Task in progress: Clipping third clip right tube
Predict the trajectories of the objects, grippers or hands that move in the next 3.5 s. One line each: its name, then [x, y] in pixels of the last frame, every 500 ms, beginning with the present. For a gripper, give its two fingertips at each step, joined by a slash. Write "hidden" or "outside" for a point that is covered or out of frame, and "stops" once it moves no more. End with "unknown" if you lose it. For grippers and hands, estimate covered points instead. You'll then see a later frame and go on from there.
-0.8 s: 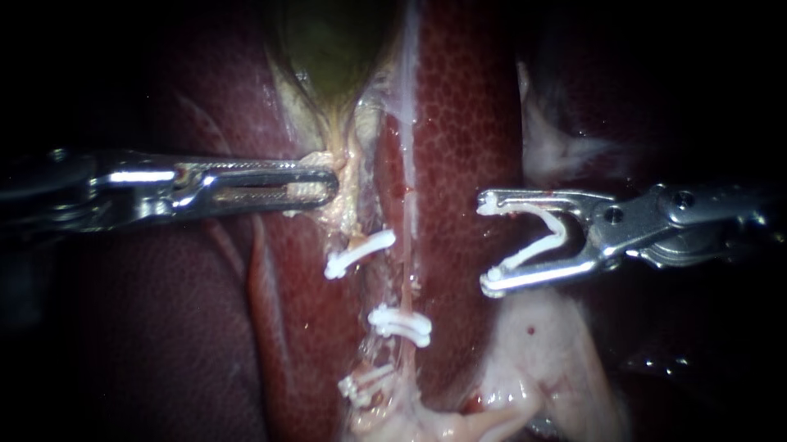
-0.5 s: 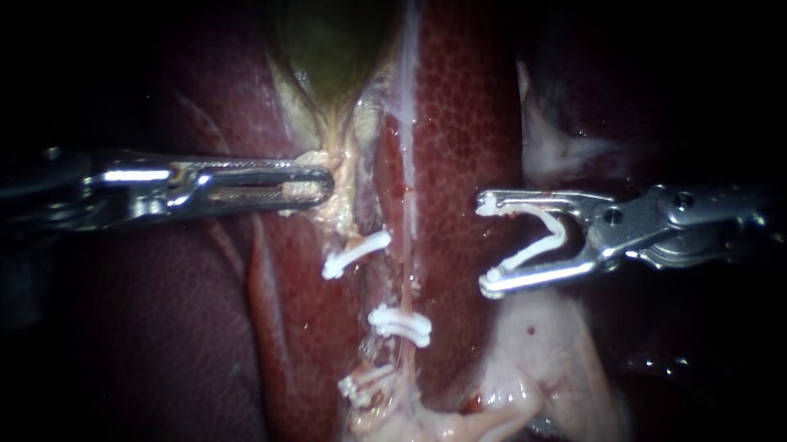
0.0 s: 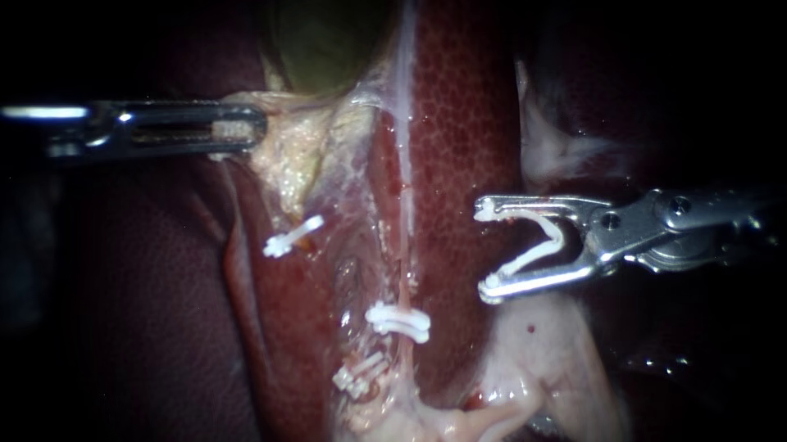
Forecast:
white surgical clip: [529, 242] [507, 252] [484, 263] [456, 270] [422, 275] [402, 279] [390, 280] [391, 278]
left gripper: [267, 128]/[261, 119] [260, 125]/[254, 117] [254, 123]/[247, 114] [251, 122]/[245, 113] [255, 125]/[248, 117] [258, 128]/[252, 119] stops
right gripper: [476, 206]/[480, 295] [458, 221]/[458, 300] [440, 236]/[437, 305] [417, 246]/[412, 302] [393, 254]/[385, 304] [372, 261]/[361, 306] [360, 271]/[352, 294] [362, 274]/[357, 283]

